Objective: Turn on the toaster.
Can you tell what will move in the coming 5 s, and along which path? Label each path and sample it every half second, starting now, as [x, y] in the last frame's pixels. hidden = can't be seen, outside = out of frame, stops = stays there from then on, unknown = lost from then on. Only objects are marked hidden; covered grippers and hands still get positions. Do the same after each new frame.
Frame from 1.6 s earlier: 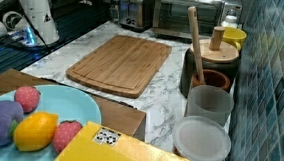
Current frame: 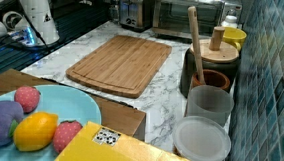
toaster lever: [127, 3] [127, 3] [127, 3] [127, 3] [127, 3] [127, 4] [127, 10] [127, 14] stops

